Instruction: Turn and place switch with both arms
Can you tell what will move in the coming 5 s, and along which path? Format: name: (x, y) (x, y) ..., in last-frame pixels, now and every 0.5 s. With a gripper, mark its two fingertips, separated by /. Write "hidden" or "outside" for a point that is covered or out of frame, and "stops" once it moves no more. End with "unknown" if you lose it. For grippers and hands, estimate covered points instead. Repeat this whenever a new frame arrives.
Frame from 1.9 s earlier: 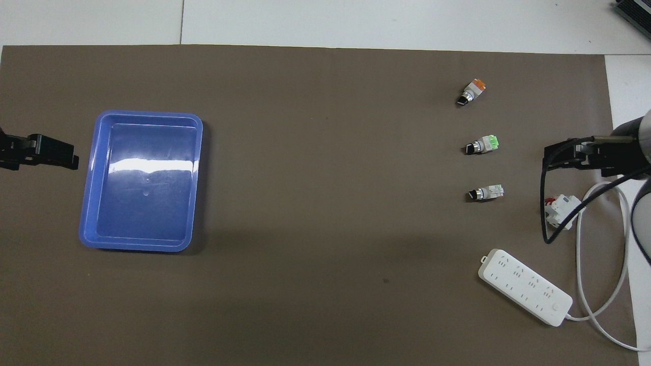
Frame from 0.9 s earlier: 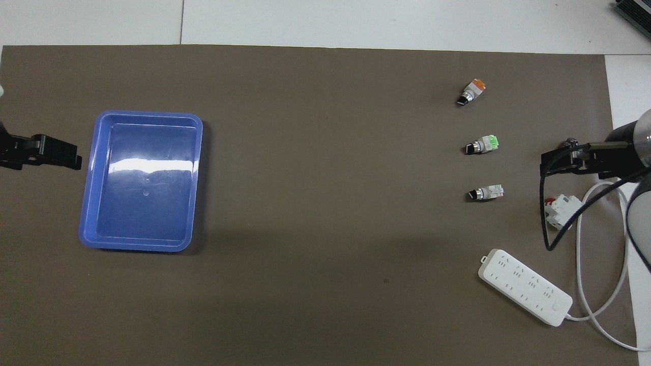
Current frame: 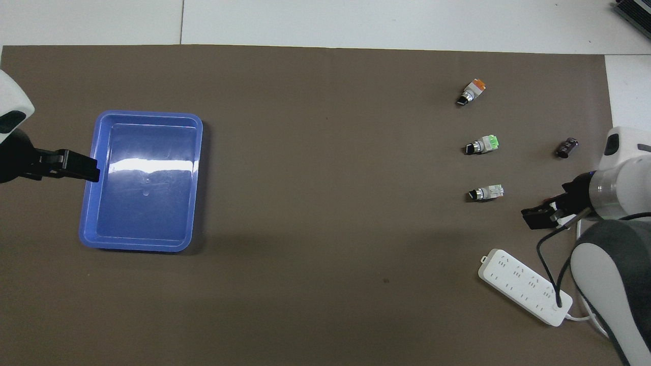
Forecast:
white and green switch with black knob: (486, 192) (486, 192) (486, 192) (486, 192) (487, 193) (484, 192) (442, 192) (392, 204) (355, 218) (341, 226) (340, 229)
robot's left gripper: (95, 175)/(40, 174) (107, 181)/(54, 179) (114, 190)/(63, 188) (116, 192)/(65, 190) (118, 196)/(67, 194) (123, 197)/(73, 195) (183, 200)/(147, 204) (254, 195)/(235, 204) (305, 185)/(293, 196) (321, 200)/(311, 209) (322, 209)/(313, 217)
robot's right gripper: (563, 189)/(525, 213) (528, 169)/(512, 207) (496, 169)/(500, 204) (488, 171)/(496, 204) (491, 182)/(496, 202) (493, 186)/(495, 198) (453, 184)/(456, 197) (398, 192)/(400, 207) (358, 210)/(358, 227) (350, 220)/(350, 236) (349, 220)/(349, 237)

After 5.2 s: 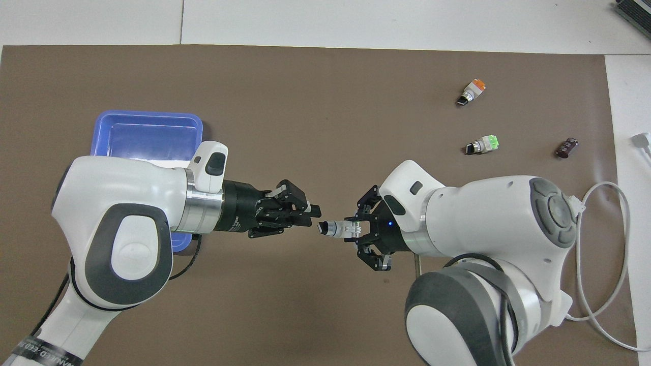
robot's left gripper: (319, 210)/(310, 219) (319, 215)/(312, 222) (320, 223)/(313, 231) (325, 229)/(320, 235) (326, 231)/(323, 235) (326, 231)/(323, 235) (326, 230)/(324, 235) (327, 223)/(325, 229) (328, 219)/(328, 225) (326, 218)/(327, 224) (322, 218)/(323, 223)

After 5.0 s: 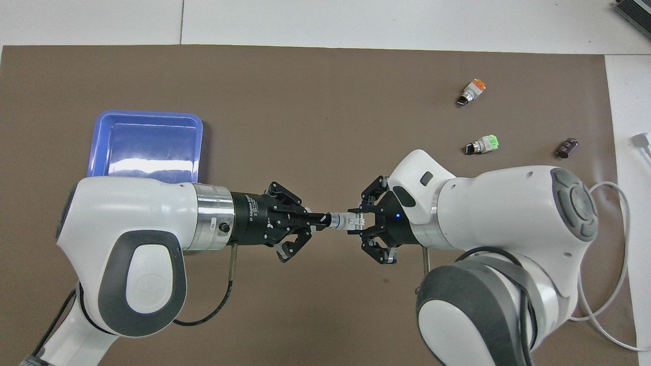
white and green switch with black knob: (343, 221) (341, 220) (324, 204) (293, 203) (238, 197) (181, 194) (142, 205) (122, 213) (125, 219) (131, 219) (131, 219)
robot's left gripper: (322, 218)/(323, 223) (321, 218)/(322, 223) (304, 203)/(306, 208) (278, 202)/(279, 208) (224, 190)/(222, 195) (167, 185)/(163, 188) (129, 197)/(125, 199) (111, 206)/(107, 206) (105, 203)/(94, 203) (88, 199)/(70, 199) (76, 192)/(54, 190)
robot's right gripper: (352, 213)/(351, 230) (351, 213)/(351, 230) (353, 211)/(354, 249) (385, 187)/(386, 238) (481, 132)/(470, 184) (519, 118)/(477, 147) (565, 120)/(511, 128) (580, 135)/(523, 135) (588, 152)/(532, 149) (598, 160)/(543, 154) (603, 164)/(547, 163)

